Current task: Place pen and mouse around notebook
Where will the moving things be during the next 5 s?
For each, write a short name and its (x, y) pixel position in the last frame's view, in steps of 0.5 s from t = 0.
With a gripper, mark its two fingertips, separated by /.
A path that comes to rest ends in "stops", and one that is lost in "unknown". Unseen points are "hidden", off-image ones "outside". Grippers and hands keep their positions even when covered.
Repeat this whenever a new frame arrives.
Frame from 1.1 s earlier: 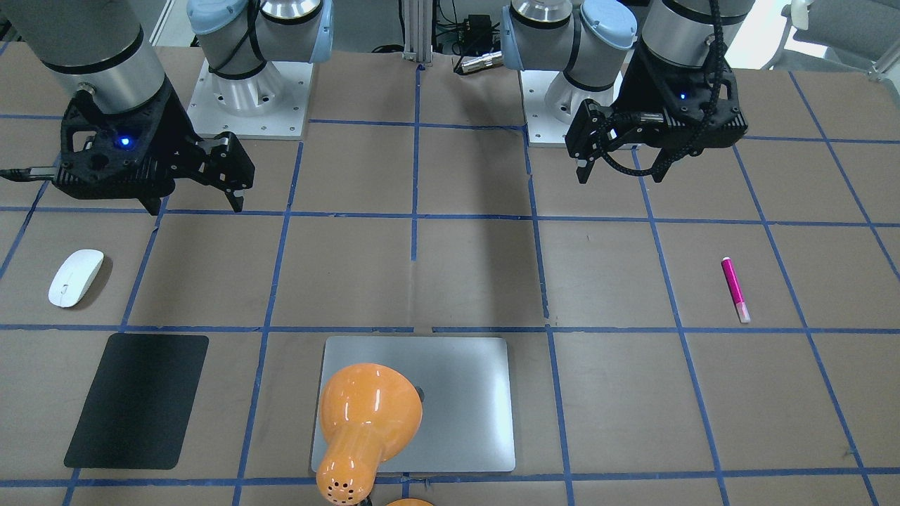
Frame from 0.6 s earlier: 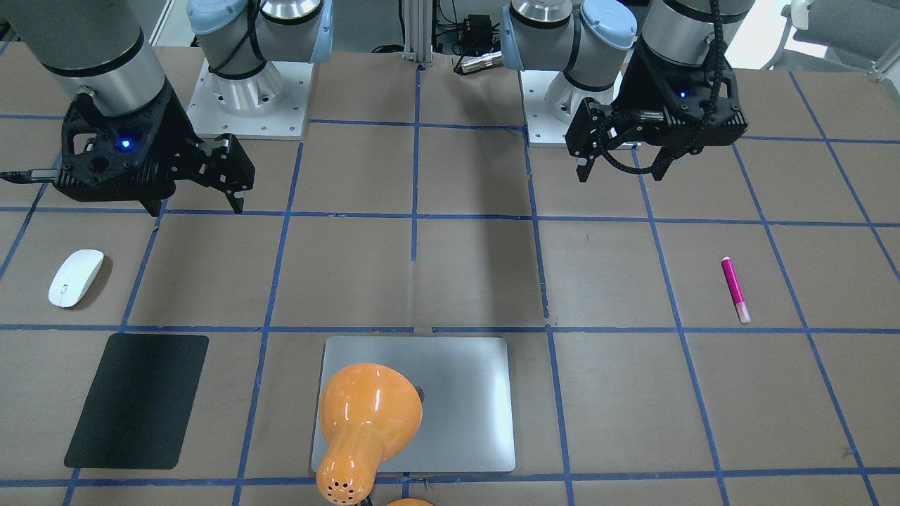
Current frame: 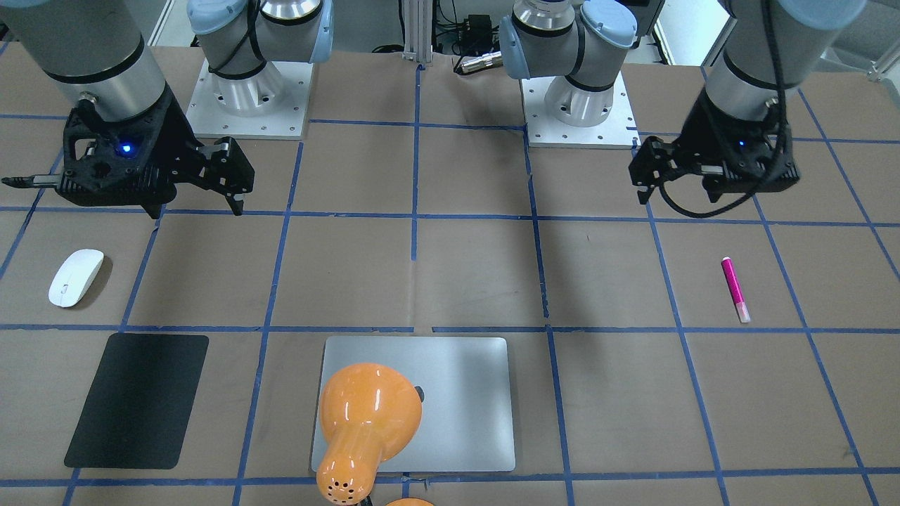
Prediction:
pink pen: (735, 290) (735, 290) (735, 290) (735, 290) (732, 288) (727, 285) (682, 284) (585, 285) (502, 279) (429, 271) (413, 267)
white computer mouse: (76, 277) (76, 277) (76, 277) (76, 277) (76, 277) (75, 278) (73, 288) (69, 312) (99, 352) (138, 392) (143, 394)
robot's left gripper: (705, 198)/(642, 200) (756, 259)/(703, 257) (759, 285)/(712, 283) (751, 291)/(709, 289) (740, 291)/(722, 291) (734, 290)/(726, 290) (699, 288)/(692, 290) (595, 287)/(588, 293) (484, 272)/(479, 279) (431, 269)/(429, 277) (411, 263)/(409, 272)
robot's right gripper: (238, 210)/(163, 213) (192, 231)/(123, 231) (104, 272)/(45, 272) (90, 290)/(37, 290) (95, 274)/(44, 272) (105, 271)/(55, 268) (95, 275)/(58, 273) (85, 295)/(49, 293) (143, 365)/(104, 366) (163, 385)/(126, 387) (169, 388)/(130, 390)

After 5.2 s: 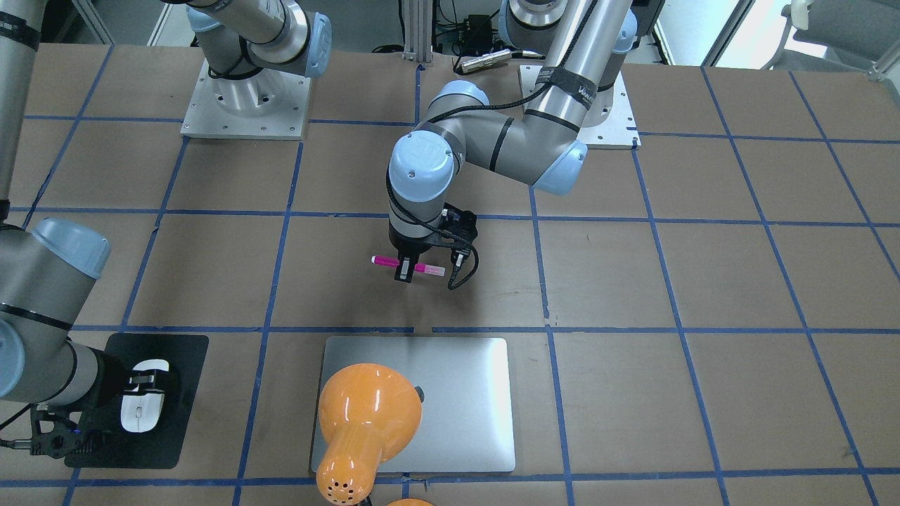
robot's left gripper: (410, 261)/(407, 272) (436, 237)/(416, 274) (570, 172)/(518, 195) (664, 168)/(595, 171) (683, 197)/(609, 199) stops
robot's right gripper: (171, 389)/(120, 391) (167, 382)/(105, 386) (232, 268)/(158, 274) (274, 179)/(199, 184) (250, 196)/(174, 199) (239, 185)/(162, 186) (237, 184)/(160, 184) (227, 189)/(148, 188) stops

